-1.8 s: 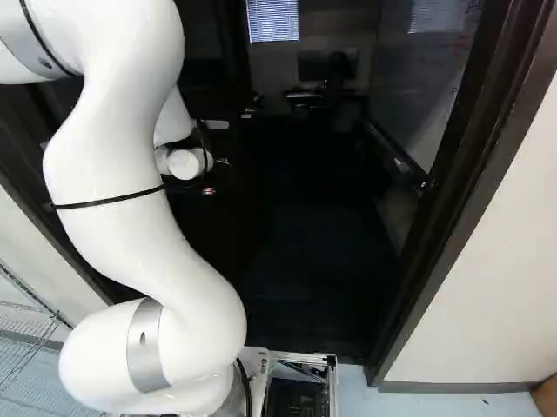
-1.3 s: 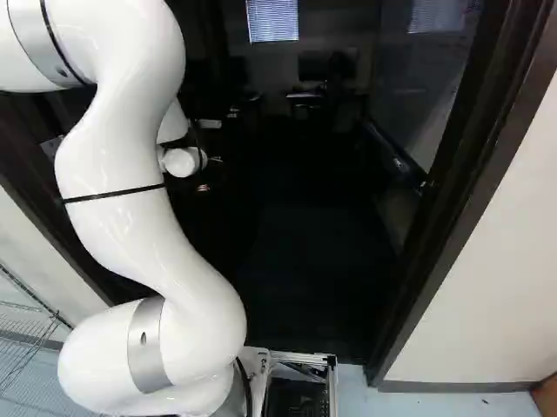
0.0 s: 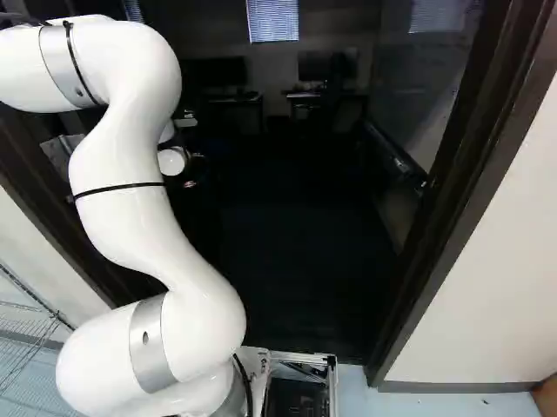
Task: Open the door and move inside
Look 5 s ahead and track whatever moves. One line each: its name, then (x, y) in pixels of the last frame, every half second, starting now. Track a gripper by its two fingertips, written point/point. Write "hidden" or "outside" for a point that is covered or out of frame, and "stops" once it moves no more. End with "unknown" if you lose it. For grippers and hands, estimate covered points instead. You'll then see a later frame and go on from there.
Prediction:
dark brown door: (134, 109) (128, 109) (120, 109) (117, 109) (115, 109) (113, 109) stops
black robot gripper: (183, 136)/(192, 136) (176, 135)/(186, 135) (169, 135)/(178, 135) (170, 135)/(180, 135) (175, 136)/(185, 136) (182, 136)/(192, 136) (191, 137)/(201, 137) (201, 138)/(211, 138) (210, 140)/(221, 140) (219, 143)/(230, 143) (225, 148)/(236, 148)

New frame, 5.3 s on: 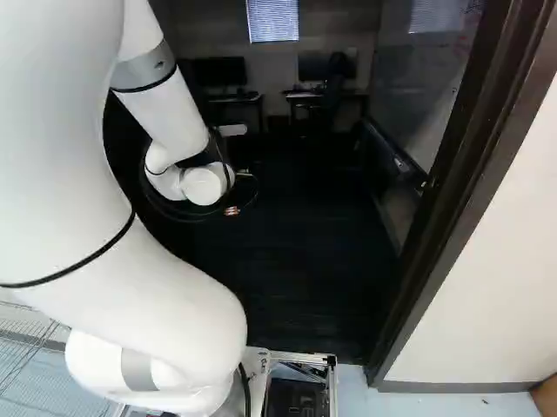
dark brown door: (110, 109) (110, 109) (110, 109) (109, 110) (103, 113) (92, 119) (77, 128) (57, 141) (38, 158) (22, 200) (22, 261)

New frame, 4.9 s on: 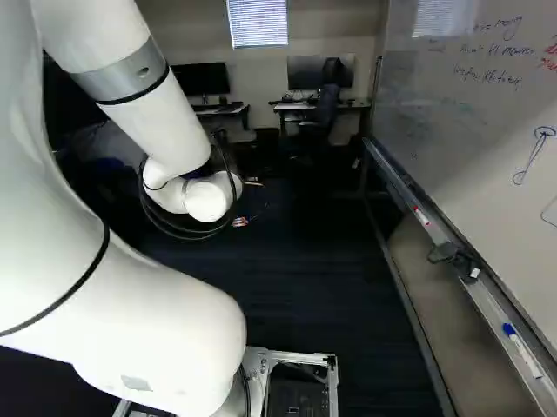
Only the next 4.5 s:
dark brown door: (22, 252) (22, 298) (23, 341) (26, 371) (24, 378) stops
black robot gripper: (233, 159)/(246, 159) (233, 159)/(246, 159) (233, 159)/(246, 159) (233, 159)/(246, 159) (234, 159)/(247, 159) (234, 159)/(247, 159) (233, 164)/(247, 164) (233, 172)/(247, 172) (233, 179)/(248, 179) (233, 184)/(248, 184)

